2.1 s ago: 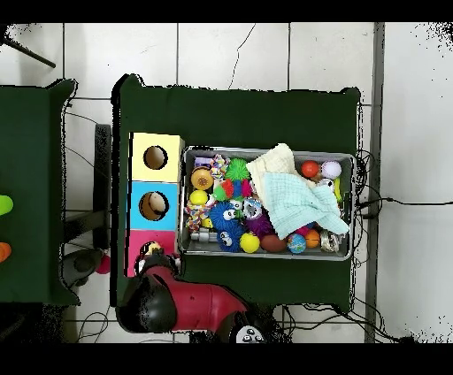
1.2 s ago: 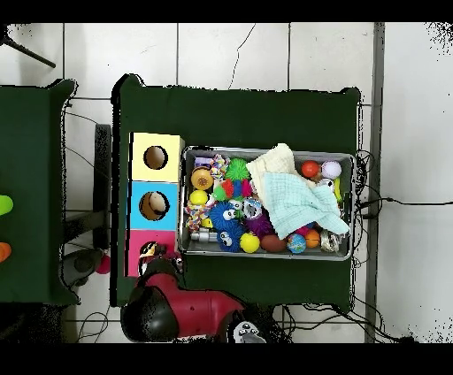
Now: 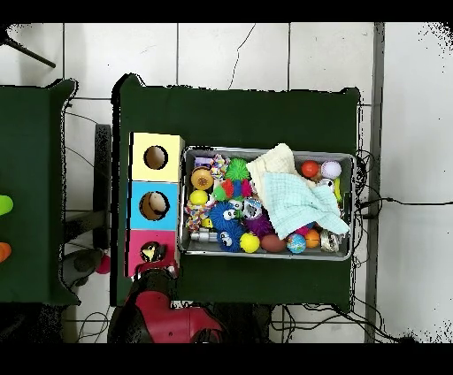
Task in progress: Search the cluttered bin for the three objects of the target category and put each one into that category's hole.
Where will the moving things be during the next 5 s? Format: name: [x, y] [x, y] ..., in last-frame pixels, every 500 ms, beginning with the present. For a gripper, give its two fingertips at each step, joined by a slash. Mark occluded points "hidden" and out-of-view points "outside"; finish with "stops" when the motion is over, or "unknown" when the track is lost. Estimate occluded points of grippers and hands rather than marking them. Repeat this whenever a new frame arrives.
gripper: [165, 245]/[165, 245] [165, 244]/[165, 244] [165, 244]/[165, 244] [181, 249]/[181, 249] [195, 237]/[195, 237] [214, 208]/[214, 208] [235, 193]/[235, 193] [264, 181]/[264, 181] [274, 177]/[283, 177] [275, 178]/[291, 177] [274, 172]/[289, 168]

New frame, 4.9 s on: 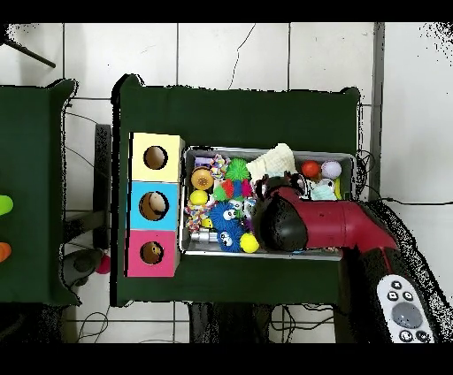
gripper: [275, 174]/[290, 171] [273, 164]/[288, 160] [283, 167]/[298, 164] [284, 167]/[298, 164] [273, 177]/[287, 174] [266, 203]/[280, 201] [270, 210]/[283, 208] [282, 192]/[296, 190] [273, 190]/[287, 187] stops

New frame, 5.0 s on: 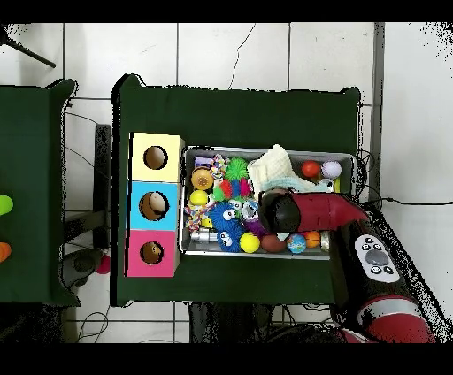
light blue cloth: [300, 207] [302, 207] [296, 207] [274, 207] [247, 207] [232, 207] [227, 208] stops
cream cloth: [276, 178] [280, 179] [273, 179] [255, 178] [231, 179] [216, 182] [211, 183] stops
gripper: [272, 193]/[285, 190] [284, 194]/[284, 194] [272, 194]/[272, 194] [248, 196]/[248, 196] [220, 195]/[220, 195] [203, 196]/[203, 196] [193, 200]/[207, 199] [207, 194]/[221, 190] [226, 184]/[241, 180] [248, 186]/[264, 182] [278, 187]/[295, 185]

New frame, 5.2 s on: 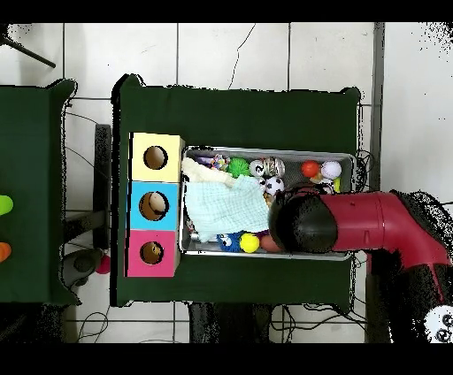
gripper: [298, 192]/[315, 188] [318, 202]/[334, 197] [318, 215]/[332, 210] [313, 219]/[326, 214] [312, 213]/[326, 208] [314, 215]/[327, 211] [317, 215]/[330, 211] [321, 214]/[334, 210] [317, 208]/[330, 204] [312, 206]/[325, 202] [314, 206]/[326, 201]

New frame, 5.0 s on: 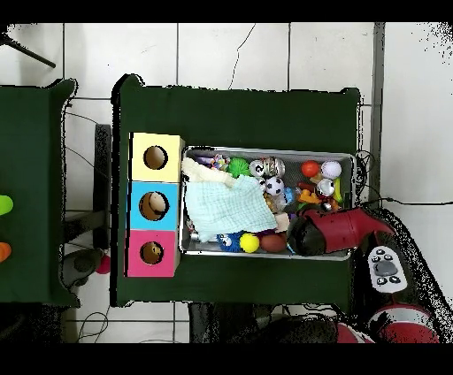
gripper: [314, 206]/[326, 201] [316, 207]/[328, 202] [319, 209]/[331, 204] [319, 209]/[331, 205] [322, 210]/[335, 207] [322, 210]/[335, 207] [321, 207]/[334, 205] [331, 205]/[332, 205] [328, 206]/[328, 206] [310, 208]/[310, 208] [294, 209]/[294, 209]

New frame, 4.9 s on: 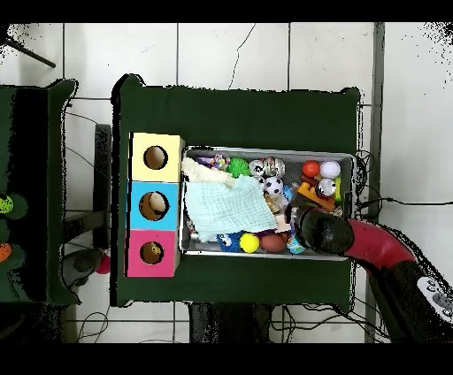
gripper: [295, 209]/[295, 209] [291, 213]/[291, 213] [290, 214]/[290, 214] [295, 214]/[295, 214] [300, 212]/[300, 212] [305, 210]/[305, 210] [304, 213]/[316, 208] [310, 209]/[322, 203] [318, 207]/[329, 199] [323, 217]/[334, 210] [327, 227]/[338, 220]

